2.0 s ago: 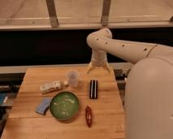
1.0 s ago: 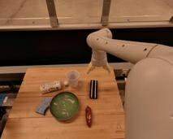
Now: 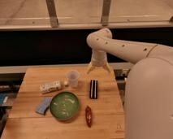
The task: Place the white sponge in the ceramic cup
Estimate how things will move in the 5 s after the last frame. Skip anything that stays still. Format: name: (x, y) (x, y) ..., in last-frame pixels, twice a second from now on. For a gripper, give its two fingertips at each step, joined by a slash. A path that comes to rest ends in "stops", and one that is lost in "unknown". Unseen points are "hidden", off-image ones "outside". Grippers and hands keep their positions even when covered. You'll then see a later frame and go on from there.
robot's right gripper: (89, 74)/(108, 73) (84, 72)/(102, 70) (69, 74)/(87, 70) (56, 81)/(75, 74) (56, 82)/(75, 74) (45, 88)/(64, 79) (36, 96)/(54, 85) (35, 99)/(52, 88) (35, 99)/(51, 88) (36, 101)/(51, 89) (39, 103)/(53, 91)

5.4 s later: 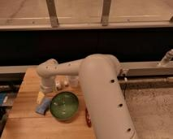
blue sponge: (44, 106) (44, 106) (44, 106) (44, 107) (44, 106) (42, 104) (42, 99) (47, 86) (53, 78) (59, 73) (65, 69)
robot's right gripper: (40, 105)/(54, 94) (38, 107)/(52, 95) (38, 109)/(52, 96) (42, 108)/(54, 98) (46, 105)/(49, 102) (46, 101)/(47, 100) (44, 92)/(45, 92) (51, 81)/(52, 80) (57, 68)/(58, 67) (62, 63)/(63, 63) (69, 64)/(70, 63)

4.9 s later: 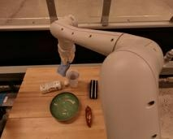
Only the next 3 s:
blue sponge: (64, 69) (71, 70) (73, 72) (73, 73) stops
robot's right gripper: (68, 63)/(69, 63) (75, 66)/(76, 65) (77, 66)/(78, 66) (77, 67)/(78, 66) (77, 68)/(78, 67) (74, 70)/(79, 67) (70, 72)/(83, 65)

